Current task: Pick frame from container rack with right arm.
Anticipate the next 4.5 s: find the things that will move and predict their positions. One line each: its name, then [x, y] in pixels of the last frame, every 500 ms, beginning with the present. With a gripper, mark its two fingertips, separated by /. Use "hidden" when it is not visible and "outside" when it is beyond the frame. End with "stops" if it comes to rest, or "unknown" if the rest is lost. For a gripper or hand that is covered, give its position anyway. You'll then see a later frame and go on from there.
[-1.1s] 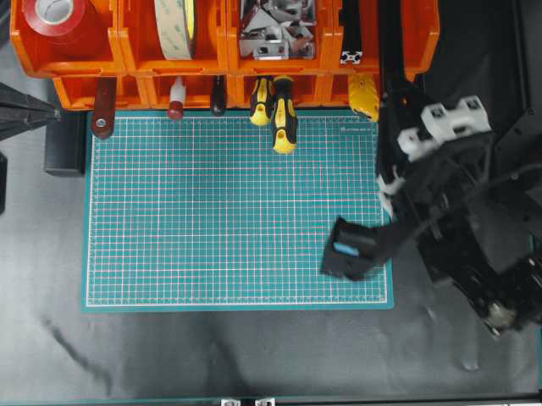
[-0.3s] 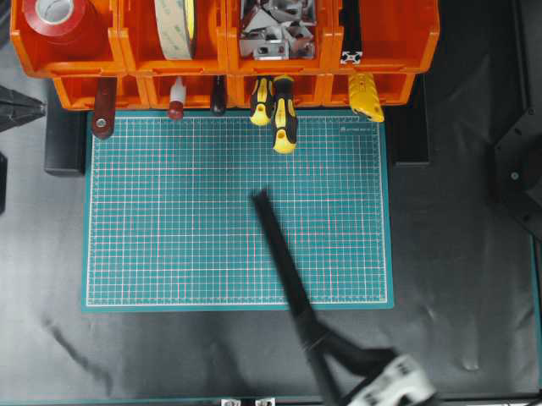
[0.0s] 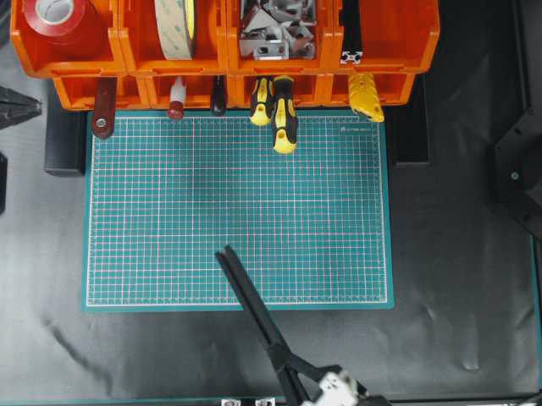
black aluminium frame bar: [266, 327] [249, 277] [238, 231] [244, 228] [243, 218] [244, 218] [246, 218] [248, 221] stops
robot's left gripper: [23, 88]/[22, 96] [3, 80]/[2, 89] [2, 81]/[1, 89] [2, 81]/[1, 90] [2, 81]/[1, 90] [2, 79]/[1, 88] outside [1, 79]/outside outside outside
robot's right gripper: [275, 366]/[266, 360] [262, 302]/[248, 296] [252, 258]/[239, 249] [265, 249]/[251, 240] [260, 241]/[246, 231] [262, 243]/[249, 232] [276, 254]/[246, 225] [302, 297]/[271, 260] [297, 301]/[276, 253] [303, 316]/[297, 246]

